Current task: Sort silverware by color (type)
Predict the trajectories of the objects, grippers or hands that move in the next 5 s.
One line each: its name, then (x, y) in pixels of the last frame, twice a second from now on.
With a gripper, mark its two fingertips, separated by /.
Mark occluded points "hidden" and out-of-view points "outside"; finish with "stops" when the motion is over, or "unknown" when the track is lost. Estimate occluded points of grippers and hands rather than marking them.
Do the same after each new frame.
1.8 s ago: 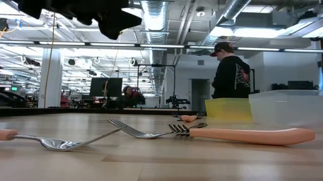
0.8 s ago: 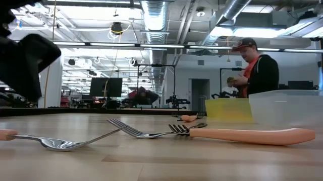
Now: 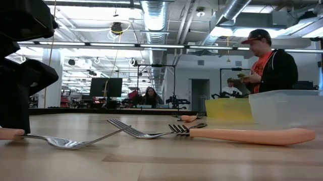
fork with peach handle: (49, 139) (48, 121) (60, 88) (84, 28) (104, 4) hidden hidden hidden (125, 5) (125, 6) (127, 8)
robot's left gripper: (2, 155)/outside outside (52, 92)/(50, 91) (105, 22)/(105, 21) outside outside outside outside outside outside outside
robot's right gripper: outside outside outside outside outside outside outside/(215, 9) outside outside outside outside

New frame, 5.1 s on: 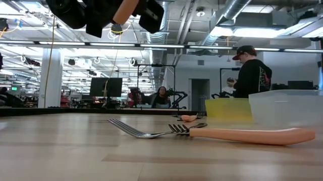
fork with peach handle: (127, 8) (129, 8) (132, 9) (134, 11) (140, 14) (157, 19) (185, 28) (212, 36) (231, 49) (238, 70) (243, 87)
robot's left gripper: outside outside outside outside outside (160, 13)/outside (152, 44)/(147, 25) (131, 43)/(131, 29) (124, 42)/(125, 30) (123, 44)/(124, 33) (122, 45)/(123, 35)
robot's right gripper: outside outside outside outside outside outside outside (225, 3)/(225, 3) (218, 34)/(218, 34) (233, 67)/(233, 67) (233, 84)/(233, 84)

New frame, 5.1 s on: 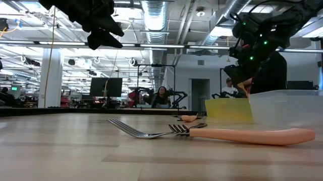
robot's left gripper: (121, 46)/(123, 36) (121, 47)/(122, 37) (118, 50)/(120, 40) (118, 50)/(120, 42) (116, 53)/(118, 44) (119, 62)/(121, 53) (126, 53)/(127, 41) (132, 52)/(132, 38) (170, 61)/(174, 52) (179, 61)/(183, 52) (182, 56)/(185, 46)
robot's right gripper: (233, 84)/(233, 84) (232, 85)/(233, 85) (230, 88)/(231, 88) (230, 91)/(233, 92) (225, 90)/(232, 90) (221, 61)/(225, 66) (231, 34)/(228, 46) (230, 10)/(223, 26) (225, 26)/(220, 42) (235, 20)/(226, 37) (235, 20)/(227, 37)

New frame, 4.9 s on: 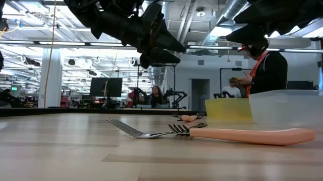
fork with peach handle: (190, 118) (190, 118) (190, 118) (190, 118) (190, 118) (190, 118) (188, 118) (186, 117) (184, 117) (167, 103) (129, 85)
robot's left gripper: (179, 60)/(184, 50) (182, 55)/(186, 45) (169, 73)/(175, 67) (167, 76)/(174, 72) (178, 92)/(189, 92) (181, 105)/(194, 109) (185, 115)/(197, 118) (186, 122)/(192, 124) (182, 119)/(184, 120) (166, 103)/(168, 104) (131, 88)/(132, 88)
robot's right gripper: (235, 20)/(227, 37) (235, 22)/(227, 39) (234, 22)/(227, 39) (234, 26)/(226, 41) (232, 27)/(226, 42) (233, 29)/(226, 44) (233, 30)/(227, 44) (234, 29)/(227, 44) (237, 27)/(230, 43) stops

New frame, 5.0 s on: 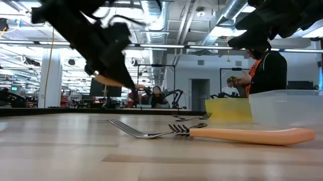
fork with peach handle: (129, 85) (122, 51) (136, 20) (144, 8) (145, 8) (146, 9) (147, 11) (151, 15) (165, 20) (183, 27) (205, 34)
robot's left gripper: (131, 88)/(132, 88) (126, 55)/(126, 53) (146, 30)/(146, 27) outside outside outside (158, 1)/outside (160, 17)/(160, 1) (156, 26)/(159, 10) (137, 14)/outside (132, 18)/(133, 3)
robot's right gripper: (236, 28)/(229, 43) (230, 21)/(224, 37) (223, 19)/(219, 34) outside/(194, 2) outside/(165, 7) outside outside outside (160, 2)/(161, 4) (187, 6)/(188, 7) (203, 23)/(203, 24)

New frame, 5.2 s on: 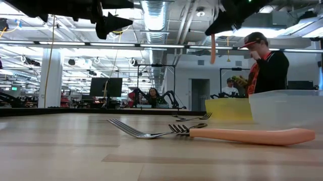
fork with peach handle: (213, 37) (220, 58) (227, 78) (239, 84) (253, 80) (254, 84) (256, 87) hidden hidden hidden hidden
robot's left gripper: (132, 22)/(133, 7) (133, 22)/(133, 6) (128, 16)/outside (127, 20)/(127, 5) (127, 20)/(127, 5) (126, 25)/(127, 10) (126, 27)/(128, 12) (126, 27)/(128, 12) (125, 32)/(127, 17) (126, 27)/(124, 9) (135, 42)/(138, 29)
robot's right gripper: (205, 32)/(206, 32) (211, 56)/(212, 56) (220, 75)/(220, 76) (230, 79)/(231, 79) (244, 77)/(245, 76) (245, 83)/(246, 81) (250, 87)/(250, 86) (251, 99)/(251, 96) (244, 96)/(245, 90) (227, 44)/(228, 47) outside/(241, 11)

